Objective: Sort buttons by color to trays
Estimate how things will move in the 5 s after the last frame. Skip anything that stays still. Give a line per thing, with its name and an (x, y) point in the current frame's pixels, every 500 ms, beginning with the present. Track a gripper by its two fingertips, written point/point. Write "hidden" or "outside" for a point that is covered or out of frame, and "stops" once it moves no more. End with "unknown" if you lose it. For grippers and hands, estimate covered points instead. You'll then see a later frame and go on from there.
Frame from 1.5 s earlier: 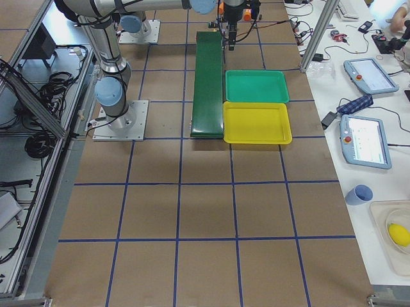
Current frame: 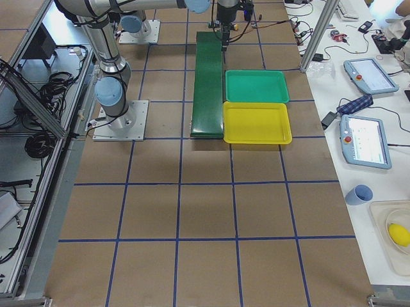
robot's left gripper: outside outside outside outside outside outside outside outside/(218, 0) outside/(219, 5) (224, 2)/(219, 8) (224, 4)/(219, 10)

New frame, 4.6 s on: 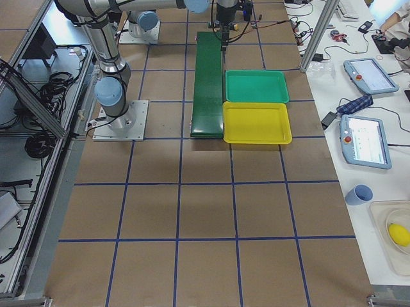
robot's left gripper: (224, 2)/(219, 8) (224, 5)/(219, 10) (225, 3)/(221, 9) (226, 3)/(221, 9) (225, 4)/(220, 10) (225, 6)/(220, 11) (225, 6)/(220, 11) outside/(224, 4) (227, 3)/(226, 10) (218, 18)/(218, 24) (212, 25)/(212, 31)

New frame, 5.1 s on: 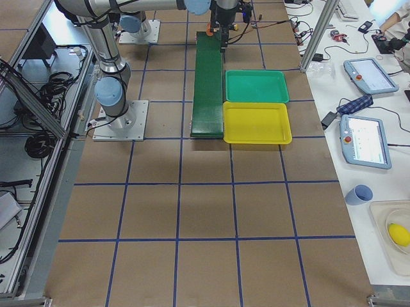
plain orange cylinder: (210, 29) (210, 31) (210, 33) (210, 35) (210, 37) (210, 39) (210, 41) (210, 43) (209, 45) (209, 47) (209, 49)
robot's left gripper: (212, 25)/(211, 32) (212, 26)/(211, 33) (212, 27)/(211, 34) (212, 26)/(211, 33) (221, 12)/(220, 19) outside/(230, 4) outside/(239, 4) (248, 3)/(246, 9) (248, 7)/(246, 13) stops

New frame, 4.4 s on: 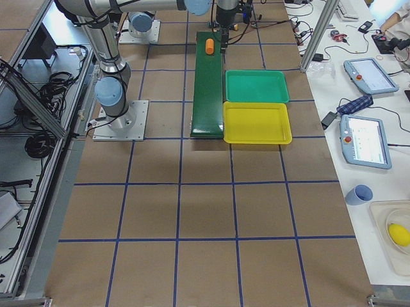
plain orange cylinder: (209, 47) (209, 49) (209, 51) (209, 53) (209, 55) (209, 58) (209, 60) (209, 62) (209, 65) (209, 67) (209, 70)
orange cylinder with white print: hidden hidden hidden hidden hidden hidden hidden (216, 25) (215, 28) (213, 32) (212, 35)
robot's left gripper: (248, 9)/(246, 16) (249, 9)/(247, 16) (249, 10)/(247, 16) (249, 12)/(247, 18) (246, 8)/(245, 13) outside/(238, 3) (225, 8)/(226, 13) (218, 20)/(218, 26) (215, 24)/(214, 30) stops

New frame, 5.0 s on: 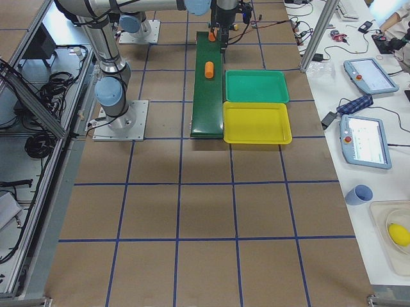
plain orange cylinder: (209, 70) (209, 72) (209, 75) (209, 78) (209, 81) (209, 83) (209, 86) (209, 89) (209, 92) (209, 94) (209, 97)
orange cylinder with white print: (212, 35) (212, 37) (212, 39) (212, 41) (212, 43) (212, 45) (212, 47) (212, 49) (212, 51) (212, 53) (212, 56)
robot's left gripper: (213, 26)/(212, 32) (218, 17)/(217, 23) (224, 1)/(225, 7) (226, 1)/(226, 7) (226, 11)/(226, 17) (224, 16)/(224, 21) (222, 18)/(222, 20) (225, 11)/(225, 14) (219, 17)/(219, 20) (212, 26)/(212, 29) (215, 29)/(215, 32)

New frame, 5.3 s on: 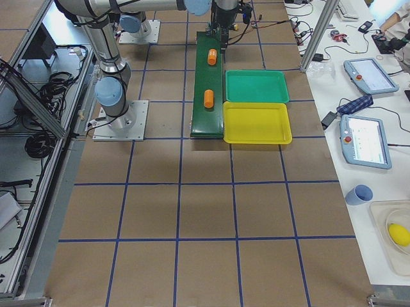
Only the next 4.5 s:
plain orange cylinder: (209, 98) (209, 101) (209, 104) (208, 107) (208, 110) (208, 113) (208, 117) (208, 120) (208, 123) (208, 126)
orange cylinder with white print: (212, 57) (212, 59) (212, 62) (212, 64) (212, 66) (212, 69) (212, 71) (212, 74) (212, 76) (211, 79)
dark green push button: (209, 33) (209, 35) (209, 37) (209, 39) (209, 41) (209, 42) (209, 45) (209, 47) (208, 49) (208, 51)
robot's left gripper: (213, 30)/(213, 33) (214, 25)/(214, 32) (224, 10)/(224, 18) (230, 10)/(228, 17) (232, 16)/(229, 22) (230, 20)/(228, 26) (229, 23)/(228, 28) (230, 22)/(229, 24) (224, 13)/(224, 16) (211, 23)/(211, 26)

